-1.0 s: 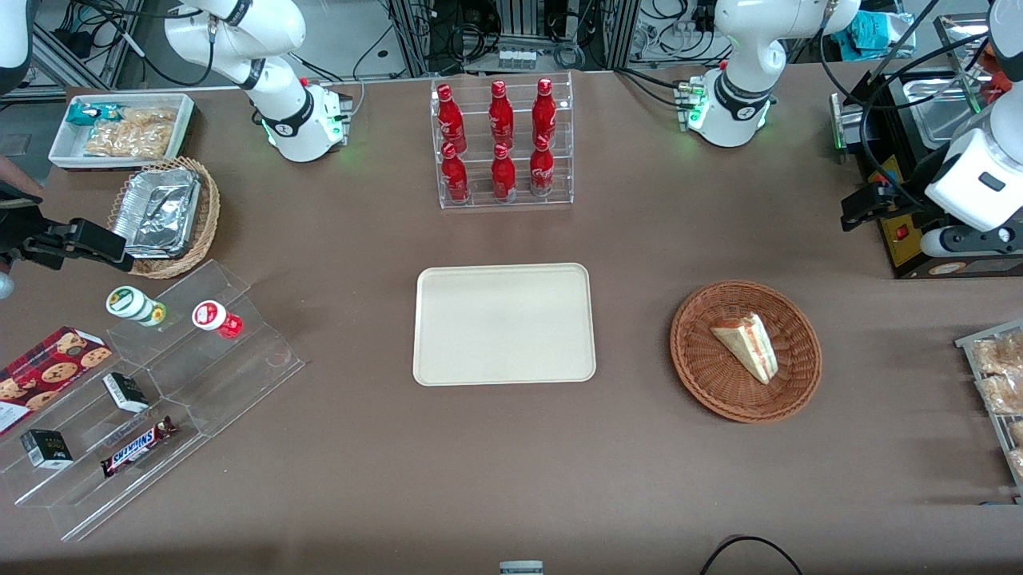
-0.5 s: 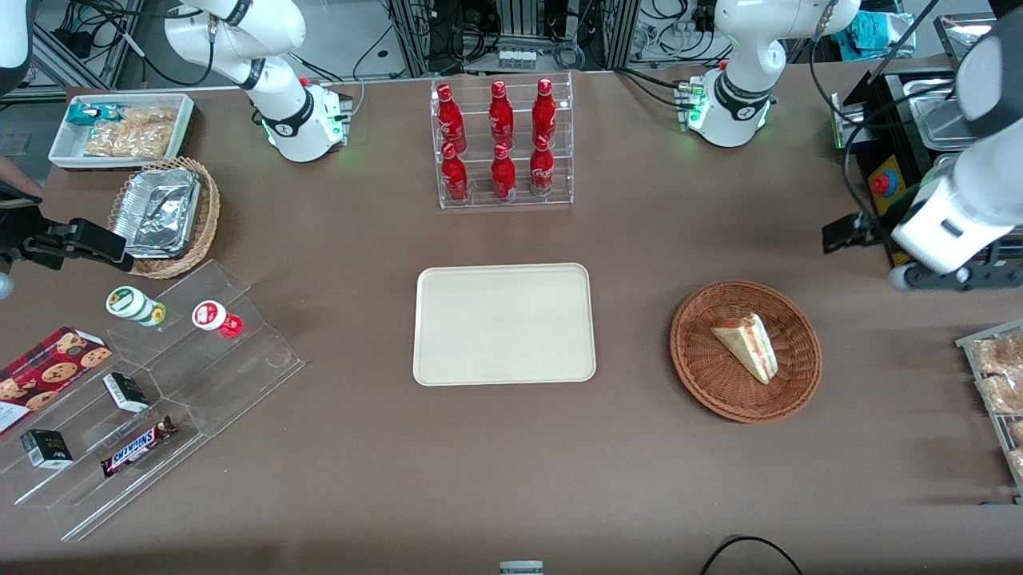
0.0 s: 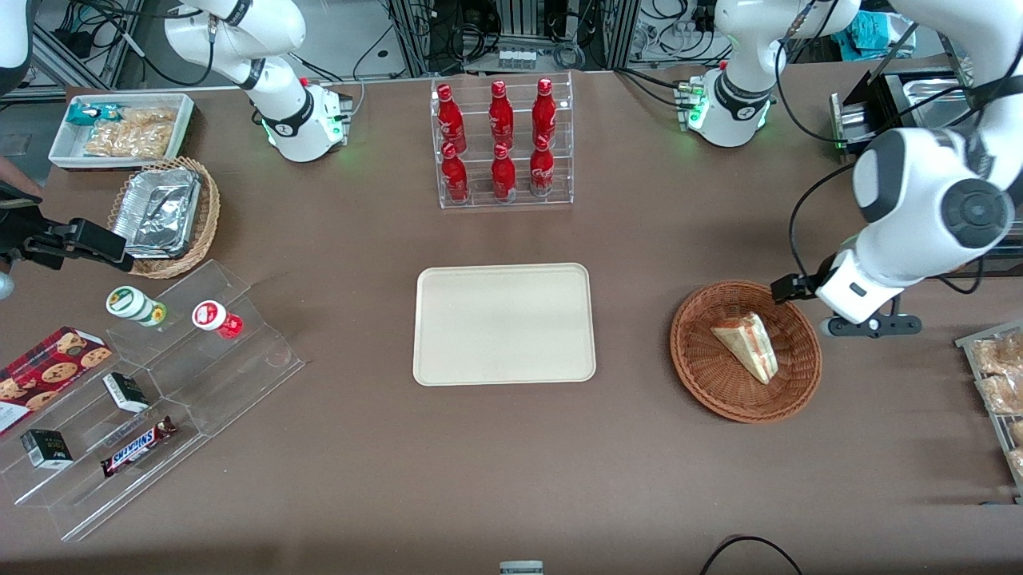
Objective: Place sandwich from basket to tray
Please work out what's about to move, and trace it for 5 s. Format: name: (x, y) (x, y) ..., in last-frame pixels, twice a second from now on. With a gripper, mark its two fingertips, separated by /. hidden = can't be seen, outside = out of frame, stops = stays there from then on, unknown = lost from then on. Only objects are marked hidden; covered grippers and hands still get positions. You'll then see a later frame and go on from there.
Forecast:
triangular sandwich: (748, 345) (748, 345) (748, 344) (749, 339) (718, 344) (629, 339) (543, 329) (512, 323) (498, 317) stops
gripper: (779, 300)/(830, 298) (753, 323)/(789, 302) (734, 344)/(759, 317) (744, 334)/(754, 324) (725, 323)/(731, 320) (627, 317)/(634, 316) (532, 302)/(539, 301) (510, 303)/(516, 303) (493, 299)/(503, 298) (487, 307)/(527, 302) (552, 312)/(598, 294)

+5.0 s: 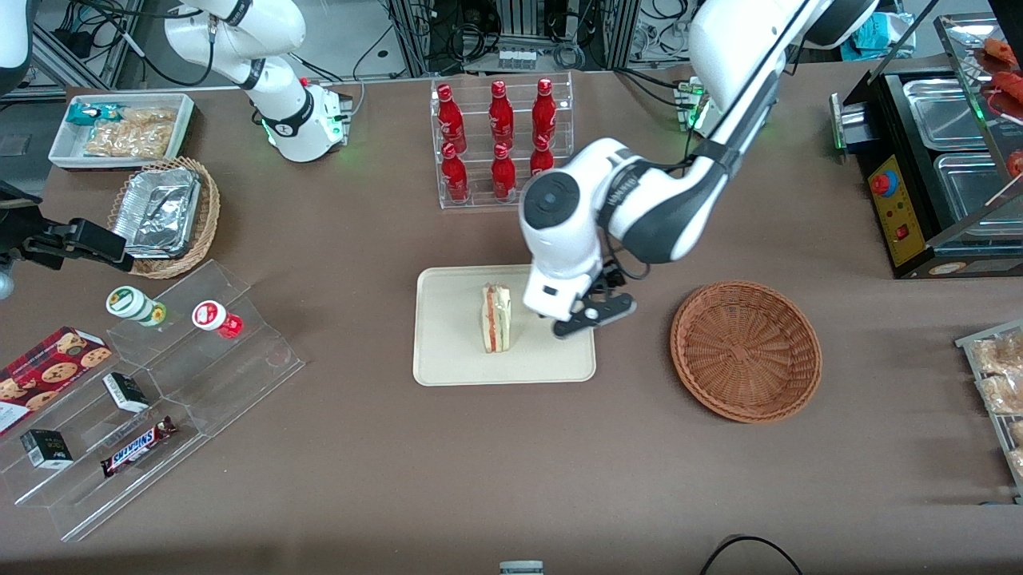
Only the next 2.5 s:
gripper: (559, 314)/(605, 295) (628, 312)/(676, 294) (687, 282)/(740, 267) (770, 234)/(831, 229) (869, 219)/(937, 220) (872, 217)/(941, 220)

